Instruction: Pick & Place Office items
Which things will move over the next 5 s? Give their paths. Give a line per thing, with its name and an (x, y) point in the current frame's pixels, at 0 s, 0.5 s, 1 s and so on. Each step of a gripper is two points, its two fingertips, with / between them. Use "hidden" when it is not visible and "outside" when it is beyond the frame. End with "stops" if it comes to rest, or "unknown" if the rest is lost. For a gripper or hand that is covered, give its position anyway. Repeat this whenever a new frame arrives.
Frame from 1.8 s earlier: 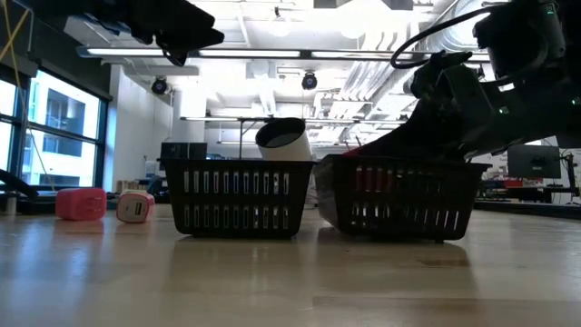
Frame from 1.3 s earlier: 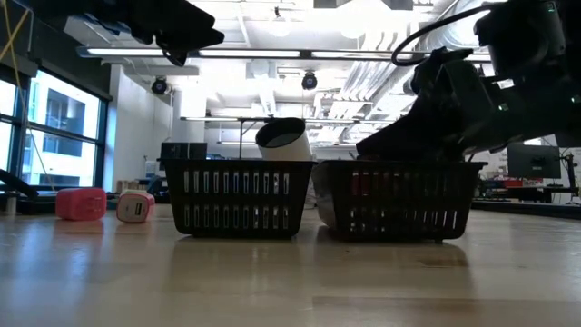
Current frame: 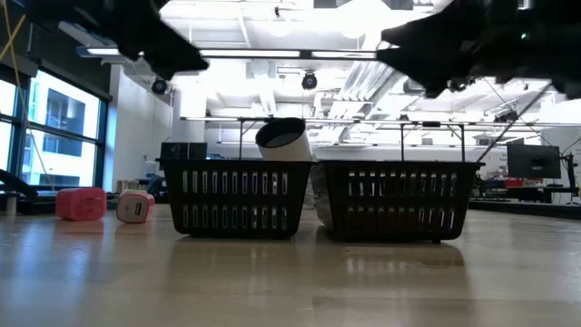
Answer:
pink USB charger: (81, 203) (81, 203) (81, 203) (81, 203) (91, 204) (110, 204) (117, 204) (117, 204) (110, 203) stops
robot's left gripper: (207, 66)/(198, 54) (145, 112)/(136, 99) (83, 168)/(70, 160) (98, 160)/(83, 159) (83, 193)/(64, 196) (125, 177)/(110, 178) (143, 158)/(149, 148) (129, 172)/(148, 166) (116, 189)/(137, 185) (98, 192)/(119, 191) (92, 209)/(113, 210)
robot's right gripper: (382, 38)/(377, 54) (421, 69)/(414, 81) (426, 94)/(422, 105) (426, 94)/(422, 105) (426, 95)/(422, 107) (429, 105)/(426, 117) (432, 107)/(427, 119) (445, 102)/(435, 115) (450, 100)/(439, 112) stops

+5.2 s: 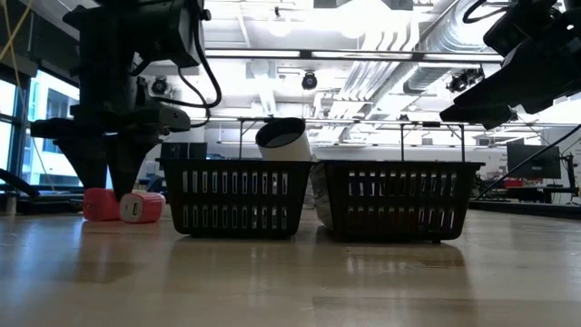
pink USB charger: (107, 204) (109, 204) (109, 204) (111, 204) (156, 150) (210, 75) (243, 24) (264, 42) (283, 68) (295, 61) (298, 58)
robot's left gripper: (93, 209)/(114, 211) (78, 226)/(98, 231) (80, 227)/(96, 231) (107, 206)/(121, 209) (148, 159)/(159, 155) (219, 78)/(217, 66) (254, 17)/(251, 16) (271, 54)/(269, 60) (289, 65)/(286, 74) (296, 57)/(295, 67) (299, 55)/(298, 65)
robot's right gripper: (452, 105)/(440, 116) (452, 105)/(440, 116) (452, 105)/(440, 116) (452, 105)/(440, 116) (450, 98)/(438, 111) (439, 45)/(428, 68) (404, 35)/(400, 59) (332, 34)/(330, 63) (298, 37)/(299, 71) (294, 40)/(297, 74) (294, 35)/(296, 69)

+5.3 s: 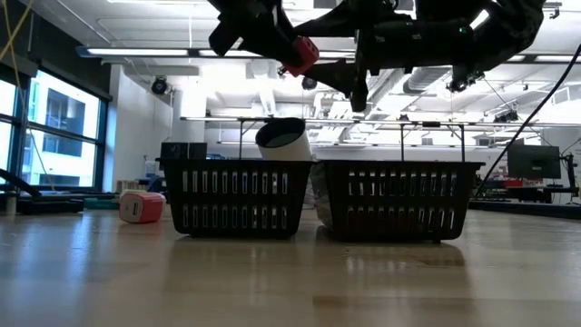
pink USB charger: (300, 56) (297, 58) (294, 59) (290, 50) (300, 34) (309, 18) (319, 2) hidden hidden hidden hidden
robot's left gripper: (301, 53)/(299, 63) (302, 52)/(300, 62) (303, 50)/(302, 60) (313, 30)/(314, 41) (302, 25)/(303, 38) (254, 9)/(253, 14) (271, 41)/(275, 34) (276, 8)/outside outside outside outside
robot's right gripper: (294, 33)/(296, 67) (294, 41)/(296, 65) (295, 45)/(296, 64) (294, 36)/(295, 55) (295, 42)/(295, 59) (300, 32)/(300, 48) outside outside outside outside outside

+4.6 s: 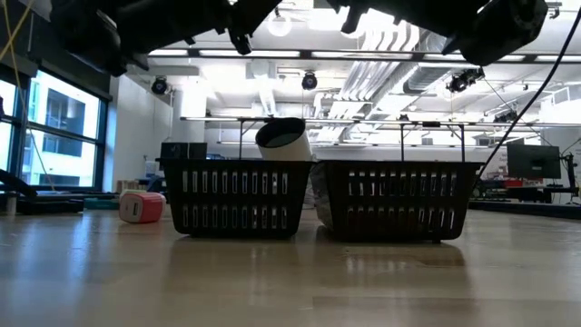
pink USB charger: hidden hidden hidden hidden hidden hidden hidden hidden (283, 9) (291, 25) (298, 29)
robot's left gripper: outside outside outside outside outside outside outside outside (279, 13)/outside (289, 32)/(286, 20) (304, 37)/(302, 25)
robot's right gripper: outside outside outside outside outside outside outside outside outside (322, 2)/(321, 31) (315, 27)/(315, 53)

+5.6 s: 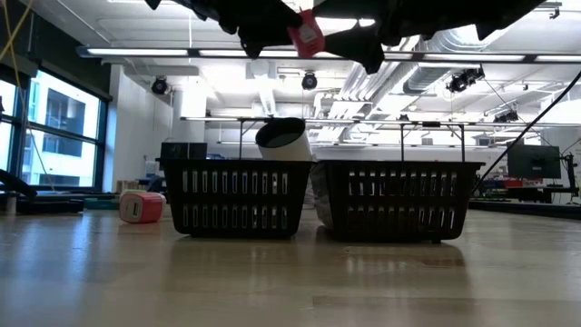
pink USB charger: (306, 34) (307, 30) (309, 28) (315, 39) (317, 40) (319, 36) (319, 34) (316, 38) (313, 41) (311, 40) (309, 19)
robot's left gripper: (302, 38)/(299, 25) (303, 35)/(300, 22) (306, 29)/(303, 15) (311, 43)/(309, 29) (314, 41)/(311, 27) (313, 45)/(311, 32) (315, 37)/(312, 23) (311, 43)/(309, 30) (310, 43)/(306, 28) (309, 45)/(306, 29) (299, 24)/(294, 3)
robot's right gripper: (313, 15)/(312, 43) (313, 13)/(312, 42) (307, 15)/(305, 44) (302, 17)/(301, 44) (304, 22)/(303, 49) (306, 25)/(303, 51) (307, 37)/(306, 61) (306, 33)/(305, 57) (306, 34)/(305, 52) (305, 38)/(305, 52) (303, 15)/(302, 29)

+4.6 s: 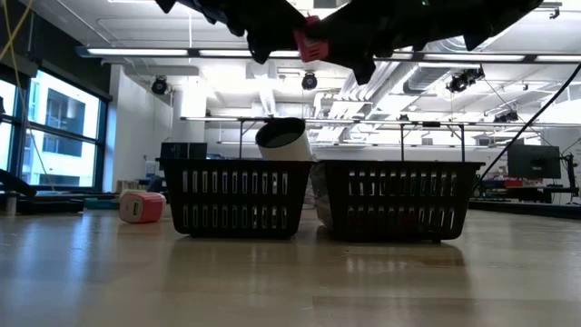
pink USB charger: (310, 39) (315, 17) (347, 5) (367, 67) (350, 119) (374, 152) (385, 176) (379, 183) (377, 191) stops
pink USB charger: (374, 211) (374, 211) (374, 211) (374, 211) (374, 211) (384, 199) (387, 194) (380, 201) (376, 208) stops
black plastic basket: (393, 200) (393, 200) (393, 200) (393, 200) (393, 200) (403, 188) (405, 183) (397, 189) (392, 197) stops
robot's left gripper: (309, 45)/(305, 26) (296, 22)/(290, 1) (255, 41)/(247, 23) (229, 37)/(218, 15) (226, 31)/(214, 9) (230, 45)/(218, 24) (245, 60)/(236, 41) (245, 61)/(237, 42) (245, 61)/(237, 42) (236, 93)/(230, 77) (236, 110)/(238, 101)
robot's right gripper: (304, 33)/(304, 47) (303, 14)/(302, 28) (339, 1)/(337, 15) (358, 67)/(356, 80) (345, 117)/(342, 130) (347, 149)/(346, 159) (341, 163)/(341, 171) (340, 154)/(339, 163) (342, 47)/(337, 62) (364, 41)/(363, 51) (353, 93)/(355, 101)

